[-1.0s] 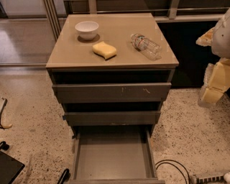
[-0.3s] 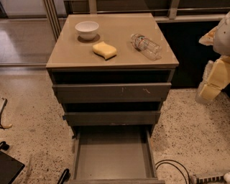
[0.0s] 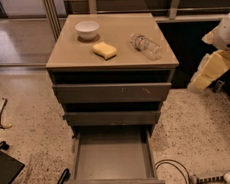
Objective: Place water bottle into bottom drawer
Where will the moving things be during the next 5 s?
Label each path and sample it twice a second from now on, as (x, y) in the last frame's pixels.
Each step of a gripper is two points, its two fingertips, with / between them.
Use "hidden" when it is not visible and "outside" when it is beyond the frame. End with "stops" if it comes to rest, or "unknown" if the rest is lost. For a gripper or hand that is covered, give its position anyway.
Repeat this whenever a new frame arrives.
clear plastic water bottle: (146, 45) (146, 45) (146, 45) (146, 45) (146, 45) (146, 45) (146, 45) (145, 45) (143, 44) (147, 45) (161, 47)
robot gripper with yellow fingers: (192, 90)/(202, 39) (172, 70)/(193, 35) (156, 54)/(178, 36) (155, 53)/(175, 36) (150, 51)/(167, 35) (142, 49)/(157, 35) (134, 48)/(148, 35) (131, 50)/(145, 38) (132, 52)/(145, 41) (138, 53)/(149, 43) (152, 55)/(164, 45)

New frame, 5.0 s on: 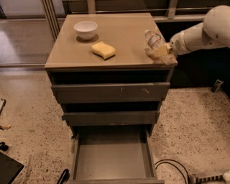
clear plastic water bottle: (161, 47) (169, 63) (176, 79) (164, 99) (148, 116) (137, 126) (127, 133) (126, 135) (119, 138) (109, 147) (104, 153)
robot gripper with yellow fingers: (152, 55)/(164, 45) (161, 72)/(173, 61) (170, 88)/(183, 77) (159, 108)/(171, 96) (145, 124)/(154, 113) (134, 133)/(142, 123) (125, 139)/(132, 131) (124, 141)/(131, 132) (118, 144)/(124, 135) (109, 153)/(115, 144) (104, 159)/(109, 150)

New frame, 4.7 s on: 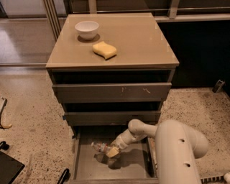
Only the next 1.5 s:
clear plastic water bottle: (106, 149) (103, 155) (100, 160) (98, 163)
robot gripper with yellow fingers: (106, 155)/(111, 147) (103, 161)/(108, 151) (100, 166)/(105, 155) (98, 169)/(103, 158)

